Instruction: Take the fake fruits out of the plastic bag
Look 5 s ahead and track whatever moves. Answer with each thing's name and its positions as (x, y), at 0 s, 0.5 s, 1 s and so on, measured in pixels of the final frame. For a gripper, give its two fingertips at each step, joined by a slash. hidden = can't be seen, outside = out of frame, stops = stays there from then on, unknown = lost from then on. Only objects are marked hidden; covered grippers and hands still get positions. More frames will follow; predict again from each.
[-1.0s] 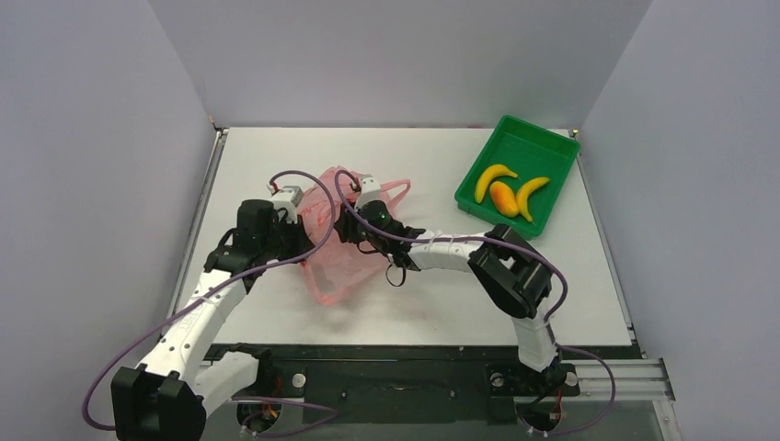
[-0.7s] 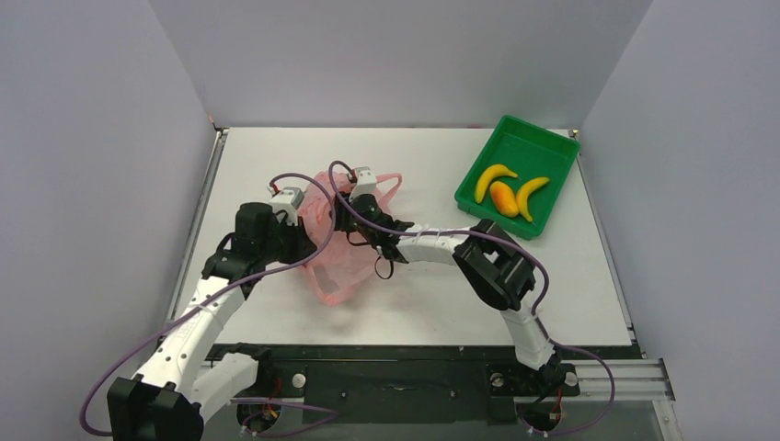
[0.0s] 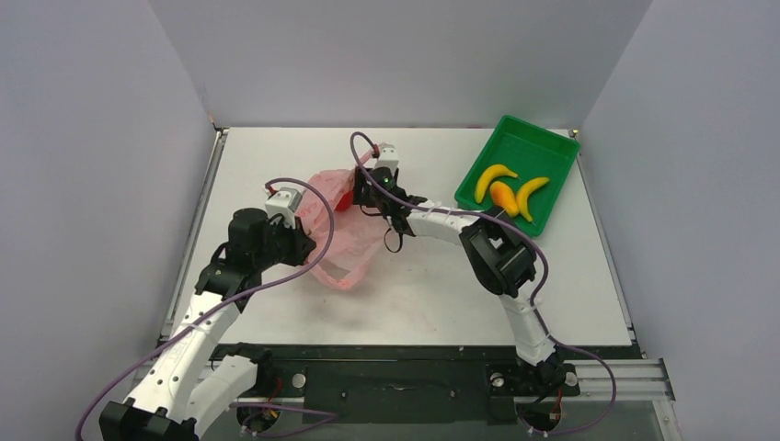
pink plastic bag: (341, 224) (344, 229) (341, 226) (335, 223) (336, 224) (342, 232) (349, 241) (343, 241) (335, 239) (330, 239) (334, 230)
red fake apple: (346, 200) (346, 196) (342, 196) hidden hidden (330, 202) hidden hidden (336, 215) (330, 218) (348, 218)
robot's left gripper: (315, 243)/(315, 243) (317, 245)/(317, 245) (323, 248)/(323, 248) (325, 249)/(325, 249) (316, 248)/(316, 248) (322, 247)/(322, 247) (341, 270)/(341, 270) (320, 273)/(320, 273) (322, 274)/(322, 274) (322, 274)/(322, 274) (315, 266)/(315, 266)
robot's right gripper: (354, 189)/(371, 189) (332, 211)/(355, 209) (326, 186)/(351, 190) (313, 186)/(333, 192) (338, 193)/(338, 193) (336, 196)/(349, 198) (338, 221)/(362, 222) (332, 218)/(360, 220) (319, 197)/(346, 204) (311, 202)/(332, 206) (326, 209)/(347, 210)

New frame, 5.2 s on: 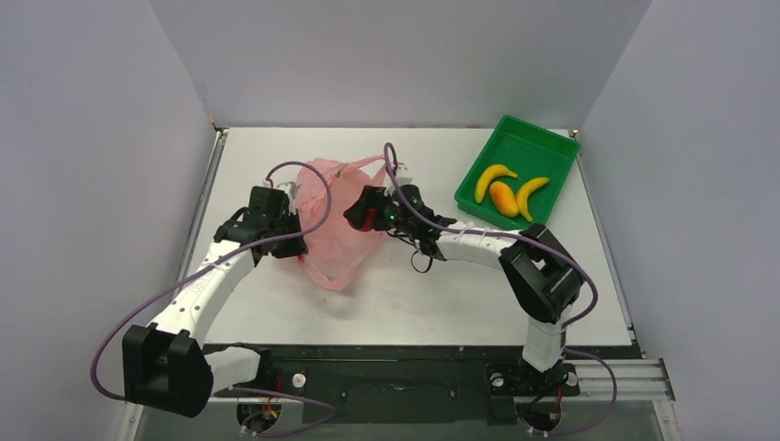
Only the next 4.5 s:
pink plastic bag: (338, 220) (323, 214) stops
red fake apple: (364, 217) (454, 190) hidden hidden hidden hidden (524, 159) (534, 164) (532, 160) (530, 157)
robot's left gripper: (307, 251)/(307, 251) (295, 245)/(295, 245) (295, 243)/(295, 243) (288, 238)/(299, 238) (275, 223)/(293, 224) (275, 222)/(292, 223) (277, 222)/(294, 223) (279, 218)/(297, 221) (272, 194)/(292, 199) (237, 185)/(262, 195)
robot's right gripper: (347, 213)/(367, 213) (435, 179)/(458, 185) (503, 160)/(524, 175) (516, 155)/(537, 168) (517, 143)/(538, 156) (527, 138)/(545, 152) (522, 139)/(546, 155) (512, 143)/(543, 162) (521, 157)/(556, 176) (597, 187)/(628, 206)

